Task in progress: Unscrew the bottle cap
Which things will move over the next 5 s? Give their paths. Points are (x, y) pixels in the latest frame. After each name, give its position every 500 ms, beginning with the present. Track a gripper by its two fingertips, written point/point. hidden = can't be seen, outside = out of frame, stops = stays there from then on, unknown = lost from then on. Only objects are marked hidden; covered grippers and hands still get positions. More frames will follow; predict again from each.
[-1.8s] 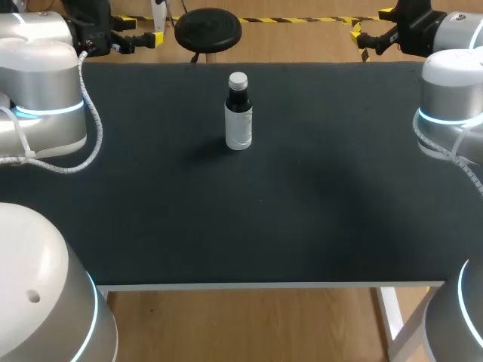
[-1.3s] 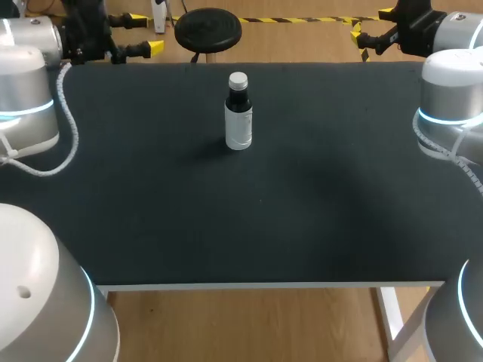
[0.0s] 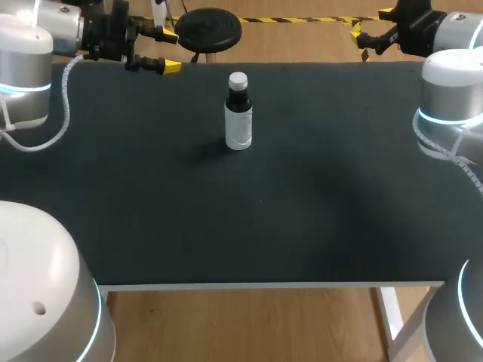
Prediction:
robot's left gripper: (178, 40)/(181, 64) (199, 58)/(200, 81) (213, 72)/(212, 94) (226, 77)/(224, 100) (237, 77)/(234, 99) (247, 83)/(243, 105) (248, 83)/(244, 105) (247, 85)/(244, 103) (247, 90)/(245, 100) stops

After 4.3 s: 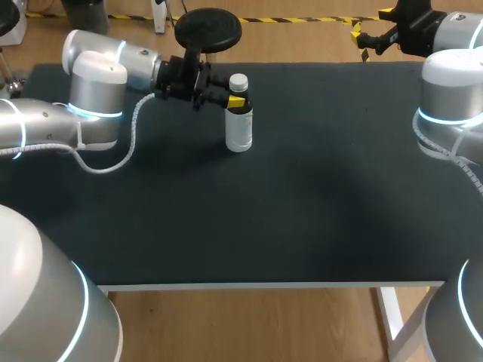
robot's right gripper: (350, 34)/(375, 15) (350, 34)/(375, 15) (347, 35)/(371, 16) (328, 51)/(340, 25) (318, 61)/(320, 37) (304, 65)/(300, 45) (288, 69)/(282, 50) (268, 77)/(265, 55) (251, 83)/(249, 61) (241, 85)/(240, 62) (241, 91)/(238, 68)

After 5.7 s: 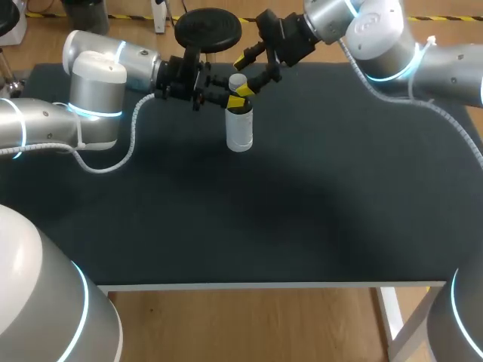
robot's right gripper: (235, 93)/(233, 71) (235, 91)/(233, 77) (237, 91)/(233, 81) (241, 92)/(232, 82) (245, 92)/(233, 82) (247, 91)/(232, 84) (249, 90)/(233, 86) (252, 89)/(233, 87) (257, 79)/(223, 71) (259, 75)/(235, 59) (252, 75)/(242, 56)

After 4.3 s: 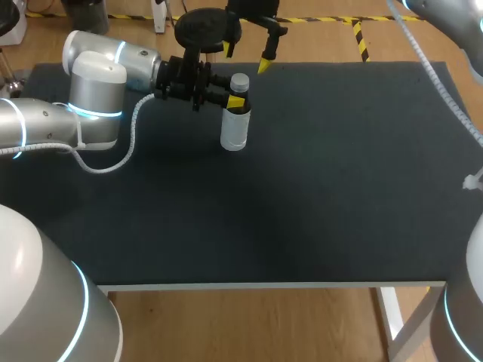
white bottle cap: (240, 82) (240, 82) (240, 82) (240, 82) (240, 82) (240, 82) (240, 82) (240, 83) (241, 84) (242, 83) (245, 71)
robot's right gripper: (258, 75)/(229, 62) (257, 74)/(241, 56) (247, 78)/(245, 57) (246, 82)/(251, 56) (242, 90)/(244, 64) (237, 96)/(238, 72) (237, 98)/(237, 75) (237, 93)/(236, 79) (240, 92)/(236, 82) (246, 93)/(236, 83) (247, 82)/(235, 73)

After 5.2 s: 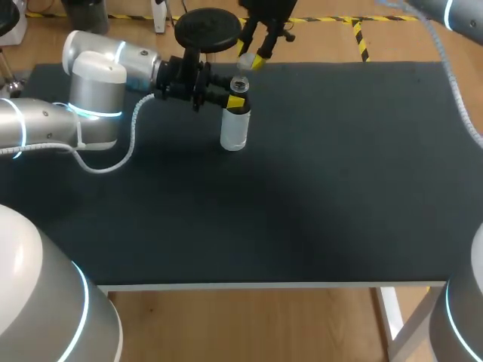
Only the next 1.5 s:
white bottle cap: (247, 62) (290, 51) (301, 70) (312, 90)
robot's right gripper: (252, 69)/(241, 60) (289, 59)/(284, 50) (305, 78)/(306, 69) (309, 96)/(311, 88)

